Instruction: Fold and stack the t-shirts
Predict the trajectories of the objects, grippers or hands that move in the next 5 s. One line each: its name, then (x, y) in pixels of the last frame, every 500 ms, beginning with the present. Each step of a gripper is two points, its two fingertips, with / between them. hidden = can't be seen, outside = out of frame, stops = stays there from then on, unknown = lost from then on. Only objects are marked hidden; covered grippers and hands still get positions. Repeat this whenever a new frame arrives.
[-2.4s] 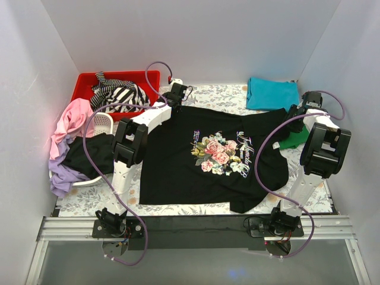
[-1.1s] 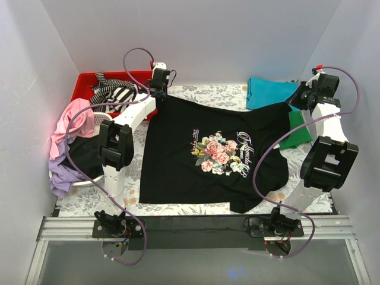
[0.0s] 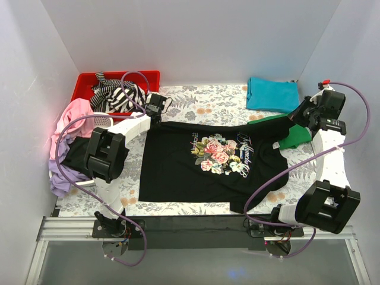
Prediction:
black floral t-shirt: (214, 163) (214, 164) (213, 164) (213, 164) (213, 164) (213, 164) (219, 160) (228, 151) stops
folded green t-shirt: (281, 132) (281, 132) (281, 132) (281, 132) (281, 132) (281, 132) (284, 129) (288, 123) stops
robot's left gripper: (148, 125)/(148, 125) (148, 128)/(148, 128) (144, 132)/(150, 132) (169, 118)/(175, 118) (174, 127)/(179, 127) (173, 127)/(178, 127) (171, 115)/(176, 115) (171, 120)/(176, 119) (177, 122)/(182, 122) (172, 114)/(176, 113) (177, 126)/(181, 126)
robot's right gripper: (289, 115)/(289, 115) (283, 136)/(283, 136) (285, 137)/(291, 141) (281, 138)/(288, 142) (282, 123)/(290, 127) (283, 126)/(283, 126) (292, 108)/(292, 108) (282, 96)/(286, 98) (279, 93)/(285, 95) (274, 108)/(279, 110) (270, 116)/(275, 119)

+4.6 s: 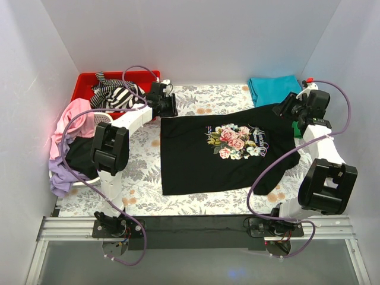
robot's left gripper: (174, 114)/(178, 114) (176, 126)/(180, 126) (170, 123)/(174, 123) (188, 115)/(192, 115) (212, 126)/(215, 126) (209, 128)/(212, 128) (210, 133)/(213, 133) (210, 133)/(213, 133) stops
robot's right gripper: (274, 108)/(279, 110) (270, 117)/(275, 119) (264, 127)/(269, 130) (265, 129)/(272, 133) (267, 128)/(271, 131) (268, 119)/(268, 119) (263, 113)/(269, 116) (251, 124)/(259, 127) (253, 125)/(262, 129) (258, 121)/(258, 121) (256, 112)/(256, 112)

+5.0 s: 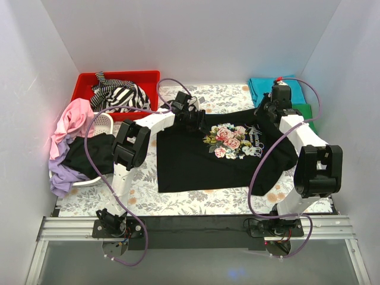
robot's right gripper: (256, 111)/(256, 111) (249, 117)/(261, 123) (254, 113)/(258, 115) (258, 113)/(258, 113) (259, 110)/(266, 113) (253, 133)/(260, 135) (248, 138)/(256, 142) (250, 137)/(258, 141) (253, 135)/(253, 135) (272, 130)/(272, 130) (281, 141)/(287, 143)

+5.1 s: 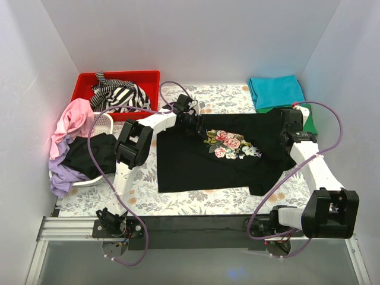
robot's left gripper: (205, 140)/(208, 140) (205, 140)/(208, 140) (205, 140)/(208, 140) (205, 140)/(208, 140) (205, 140)/(208, 140) (205, 140)/(208, 140) (205, 140)/(208, 140) (204, 140)/(207, 140) (204, 140)/(207, 140) (203, 139)/(207, 140) (196, 115)/(202, 116)
robot's right gripper: (281, 141)/(287, 143) (256, 141)/(263, 142) (243, 145)/(251, 144) (248, 141)/(256, 140) (257, 127)/(265, 127) (261, 123)/(270, 124) (249, 125)/(258, 122) (257, 135)/(266, 129) (259, 139)/(267, 134) (266, 138)/(266, 138) (264, 133)/(264, 133)

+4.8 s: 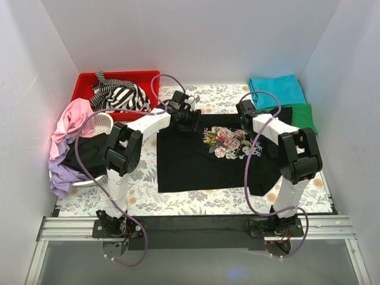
robot's left gripper: (197, 132)/(202, 133) (197, 117)/(203, 118) (198, 122)/(203, 123) (191, 123)/(197, 124) (179, 126)/(185, 126) (176, 126)/(181, 125) (176, 116)/(181, 116) (194, 151)/(198, 151) (190, 154)/(195, 154) stops
robot's right gripper: (265, 138)/(265, 138) (262, 131)/(262, 131) (258, 139)/(265, 137) (265, 132)/(275, 132) (253, 138)/(261, 139) (257, 150)/(266, 151) (259, 128)/(271, 130) (265, 167)/(276, 173) (267, 186)/(283, 196) (261, 186)/(275, 196) (261, 186)/(269, 192)

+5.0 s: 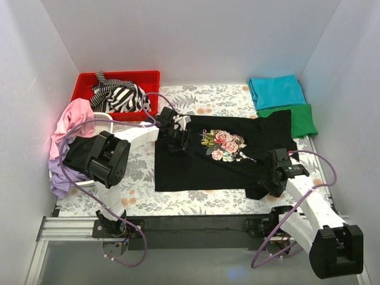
robot's right gripper: (261, 186)/(270, 193) (260, 186)/(266, 190) (259, 185)/(262, 187) (259, 174)/(263, 176) (255, 159)/(268, 165) (260, 180)/(274, 191) (263, 187)/(275, 197) (261, 186)/(272, 195) (262, 187)/(262, 187) (263, 176)/(263, 176) (262, 160)/(262, 160)

